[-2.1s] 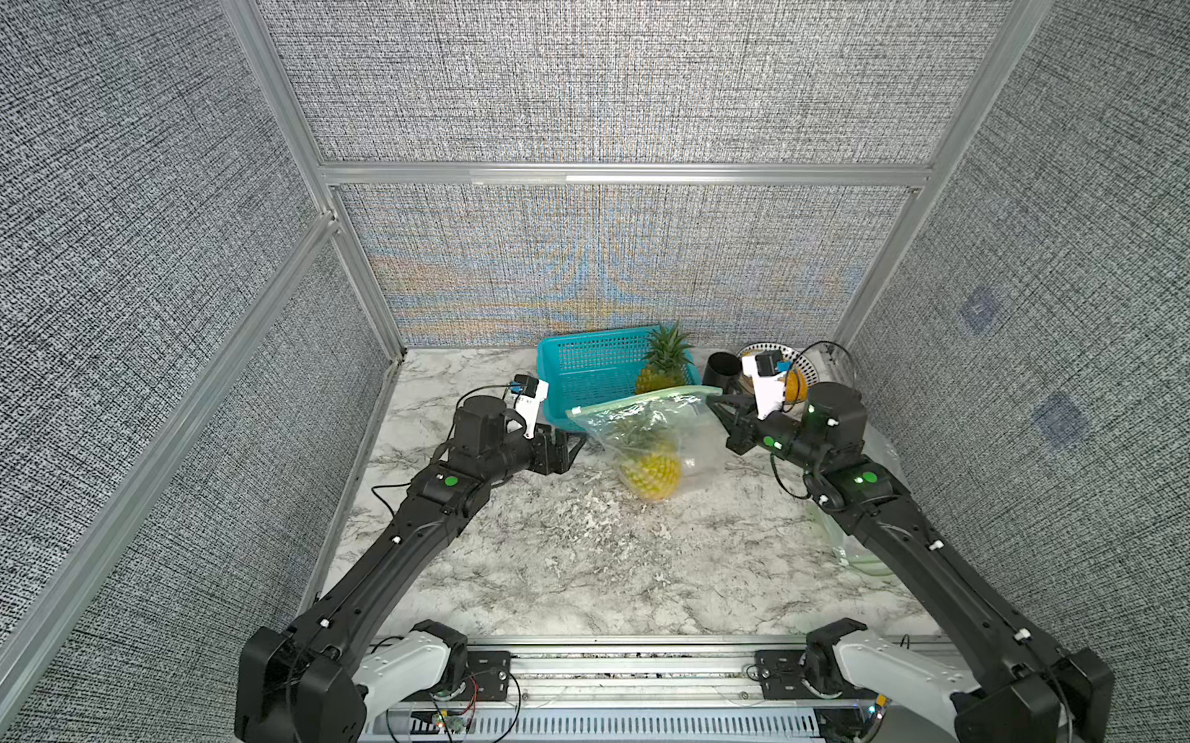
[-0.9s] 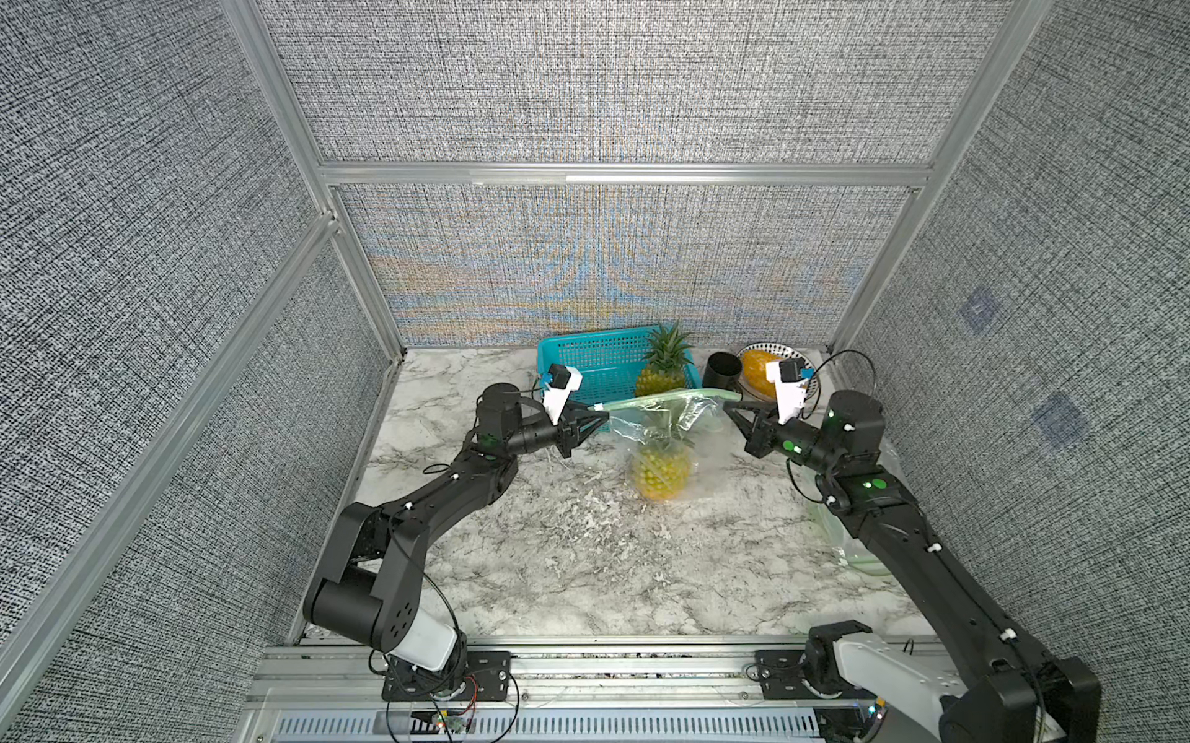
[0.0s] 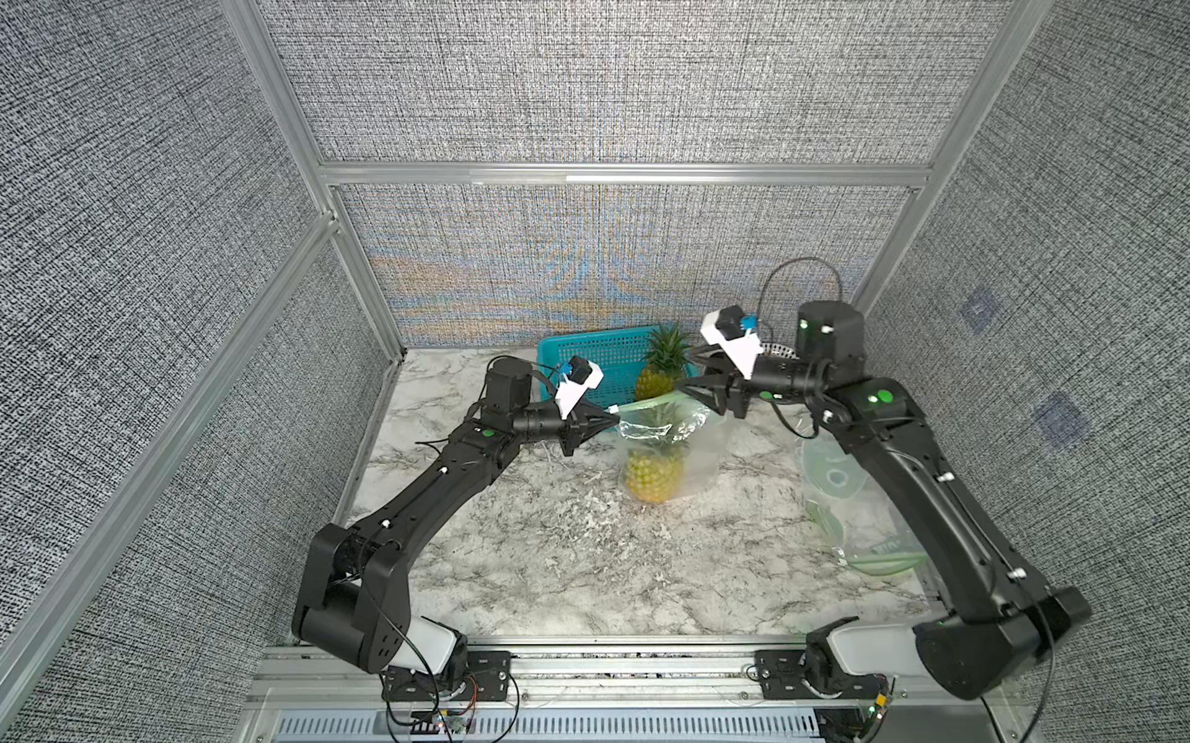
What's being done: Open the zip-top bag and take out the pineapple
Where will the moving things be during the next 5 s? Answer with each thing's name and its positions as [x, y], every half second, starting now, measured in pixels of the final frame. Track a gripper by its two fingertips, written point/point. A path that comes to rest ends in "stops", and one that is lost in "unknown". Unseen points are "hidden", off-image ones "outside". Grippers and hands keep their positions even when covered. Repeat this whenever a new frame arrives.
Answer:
robot's right gripper: [675, 383]/[685, 356] [621, 415]/[622, 393] [615, 419]/[615, 409] [616, 415]/[616, 414] [636, 411]/[637, 408] [690, 403]/[691, 400] [735, 399]/[737, 397] [747, 403]/[749, 401] [739, 406]/[740, 403] [711, 415]/[713, 412] [703, 403]/[712, 384]

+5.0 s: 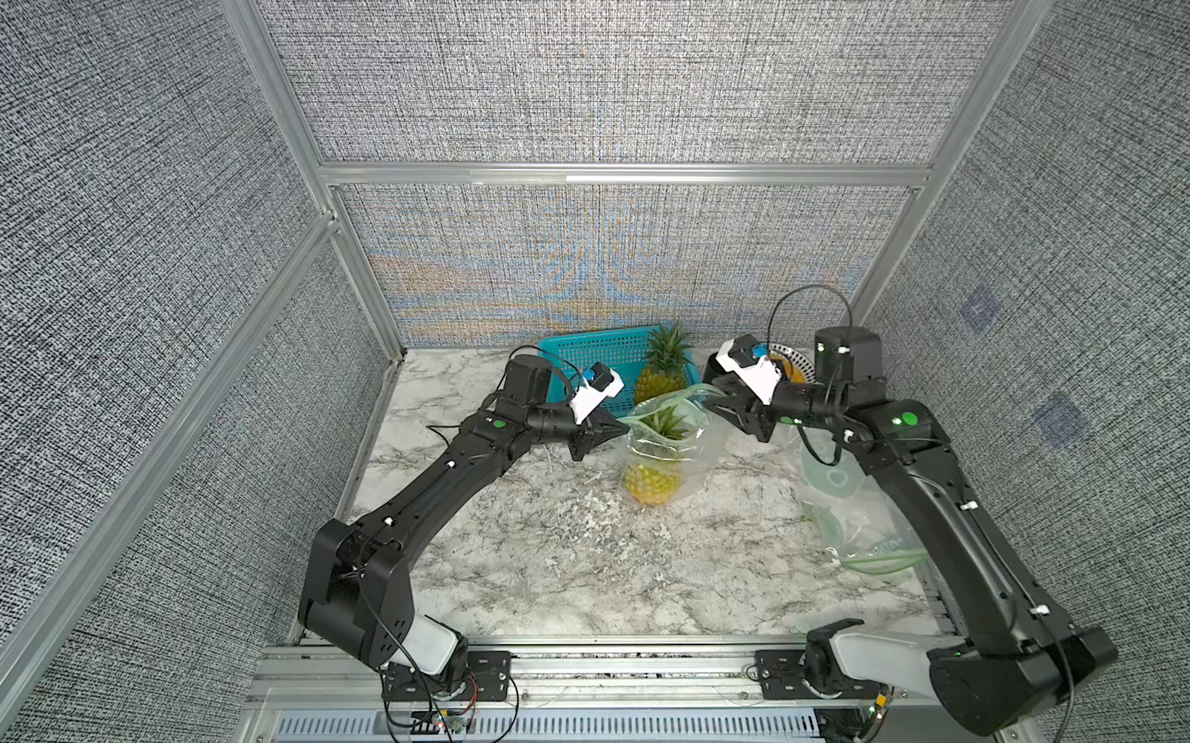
clear zip-top bag with green print: [673, 442] [665, 446] [664, 448] [664, 448] [664, 449] [667, 453] [669, 457] [669, 457] [668, 457] [672, 466] [678, 467]
yellow pineapple: [654, 461] [654, 461] [654, 461] [654, 461] [655, 462] [660, 466] [664, 468] [666, 468] [664, 468] [670, 476] [674, 474]
robot's left gripper: [628, 428]/[628, 429] [627, 426]/[627, 427] [627, 425]/[627, 426] [626, 425]/[627, 425] [626, 424]/[627, 425] [607, 416]/[623, 438] [613, 442]/[626, 462] [627, 471]/[635, 488] [631, 481]/[631, 481] [627, 464]/[628, 465] [620, 477]/[630, 492]
robot's right gripper: [703, 403]/[712, 384] [668, 423]/[675, 408] [664, 430]/[678, 412] [650, 431]/[666, 411] [639, 429]/[653, 413] [652, 425]/[655, 421] [658, 430]/[661, 426] [661, 429]/[664, 425] [660, 430]/[663, 426] [664, 441]/[666, 437] [672, 434]/[675, 431]

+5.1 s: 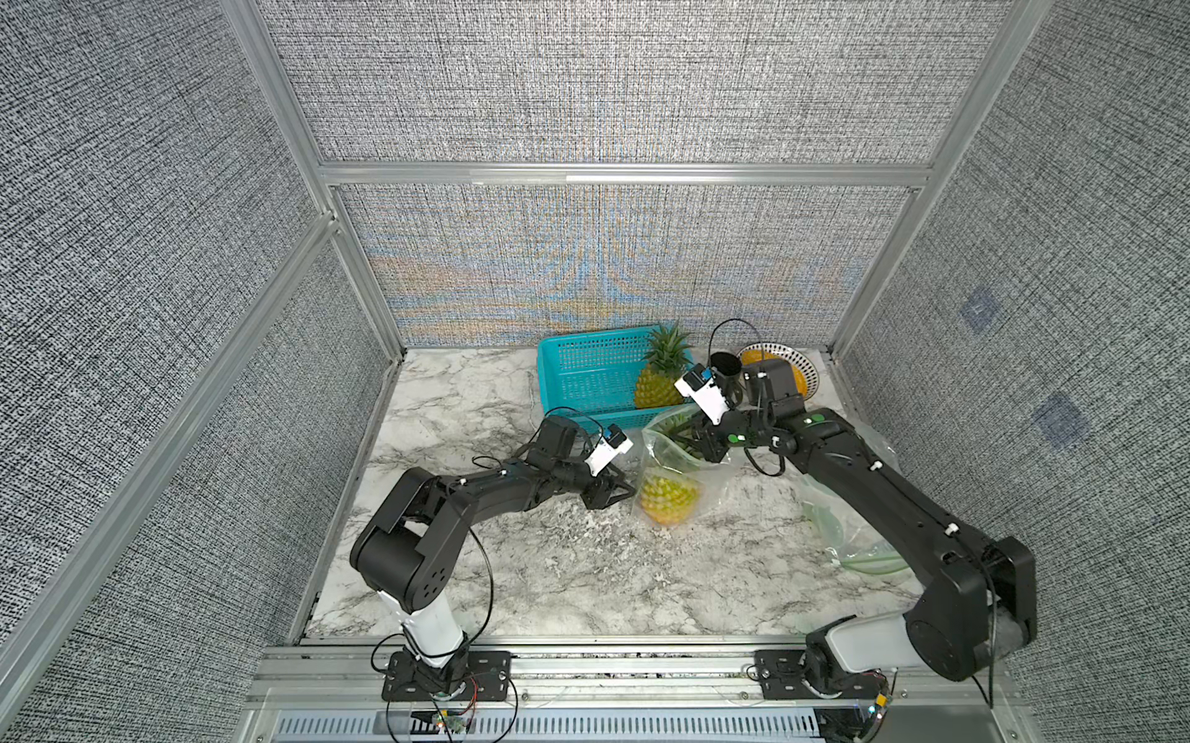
clear zip-top bag with green print: [679, 466] [679, 466] [677, 464] [673, 463] [671, 455] [671, 456] [671, 458] [668, 461] [643, 461] [595, 453] [545, 445]
yellow pineapple: [675, 474] [675, 474] [675, 470] [675, 461] [677, 424] [685, 396] [694, 369] [698, 341] [686, 321] [656, 322] [628, 323]
robot's left gripper: [626, 478]/[635, 493] [635, 490]/[643, 505] [633, 485]/[634, 486] [625, 486]/[626, 487] [623, 493]/[623, 493] [623, 496]/[623, 496] [618, 502]/[618, 502] [604, 516]/[605, 517] [578, 525]/[579, 525] [522, 507]/[523, 507] [475, 519]/[476, 519]
robot's right gripper: [671, 434]/[674, 430] [669, 432]/[672, 429] [671, 435]/[674, 431] [681, 425]/[684, 421] [691, 390]/[694, 386] [711, 359]/[715, 354] [729, 334]/[733, 328] [741, 298]/[746, 293] [723, 269]/[728, 265] [679, 271]/[683, 268] [644, 277]/[648, 274]

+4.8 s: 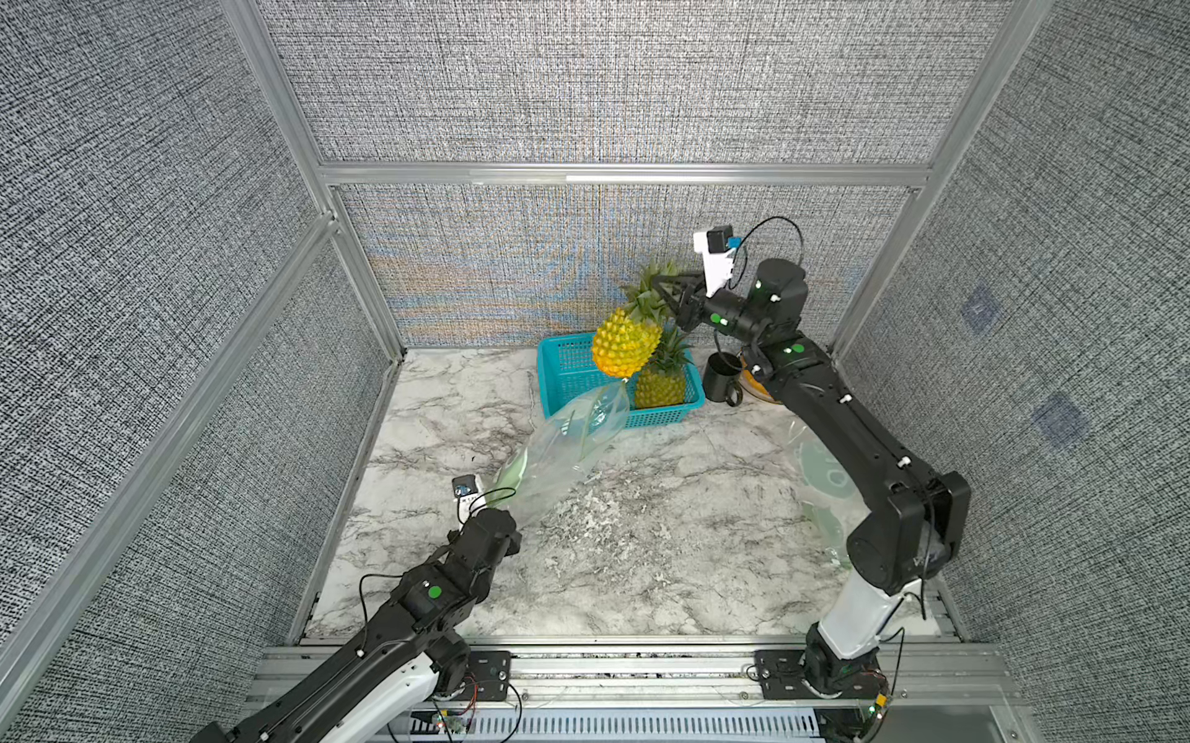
clear zip-top bag with green print: [563, 448] [517, 442] [517, 442] [515, 441] [515, 440] [528, 435] [549, 437] [579, 457] [605, 465] [637, 479] [636, 488]
yellow pineapple: [634, 329] [619, 314] [613, 356] [607, 373] stops
robot's left gripper: [494, 512]/[495, 512] [464, 525]/[465, 524] [465, 525]/[466, 524] [465, 526]/[466, 526] [466, 527]/[467, 526] [486, 520]/[487, 519] [525, 528]/[526, 528] [552, 551]/[552, 551] [589, 557]/[590, 557] [626, 574]/[627, 574] [615, 533]/[645, 559]
robot's right gripper: [654, 276]/[657, 274] [635, 268]/[639, 266] [613, 313]/[618, 311] [600, 340]/[604, 338] [596, 345]/[604, 340] [601, 318]/[621, 306] [648, 305]/[671, 293] [685, 308]/[712, 297] [712, 315]/[740, 306] [735, 320]/[763, 312] [746, 334]/[774, 327]

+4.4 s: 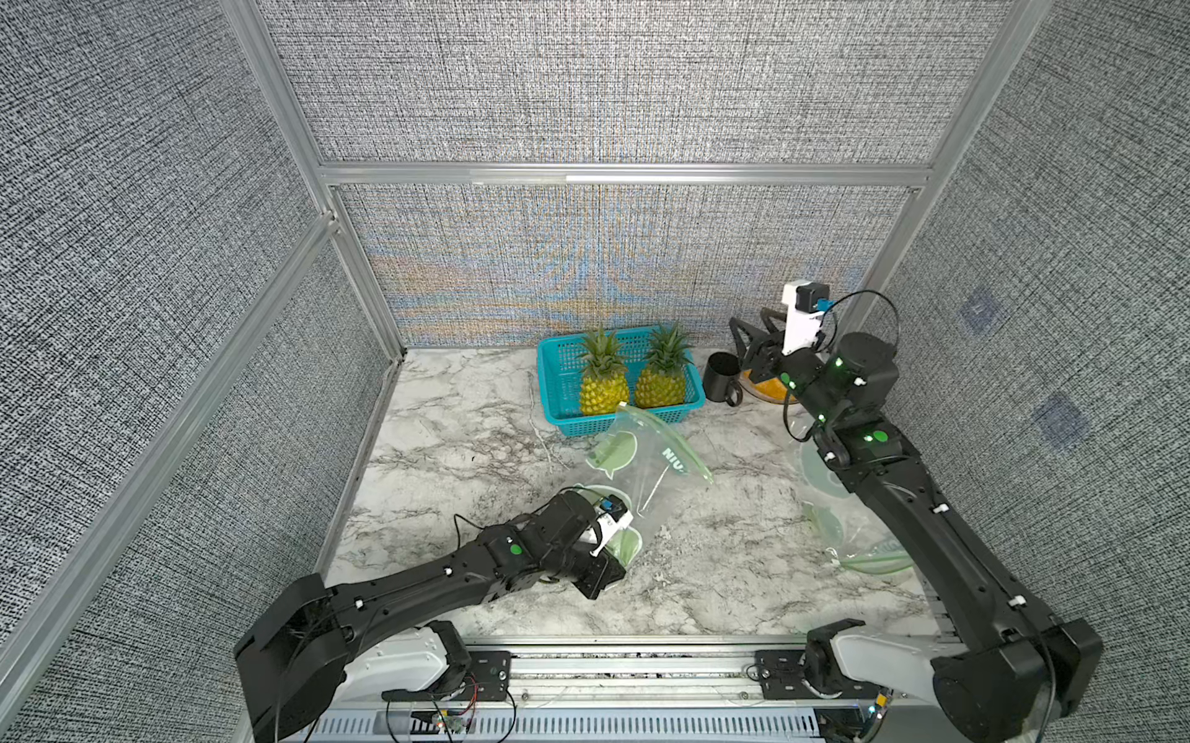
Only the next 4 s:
clear zip-top bag with green print: [638, 477] [636, 486] [635, 495] stops
robot's left gripper: [623, 574]/[623, 574] [620, 542]/[648, 568] [529, 468]/[573, 476] [433, 460]/[479, 455] [413, 473]/[456, 467] [426, 468]/[470, 463] [442, 446]/[484, 445] stops
robot's right gripper: [732, 320]/[760, 312] [743, 329]/[772, 322] [760, 372]/[789, 370] [784, 431]/[814, 435] [801, 453]/[832, 460] [789, 466]/[820, 471] [784, 455]/[813, 458] [769, 458]/[802, 459] [766, 444]/[811, 447]

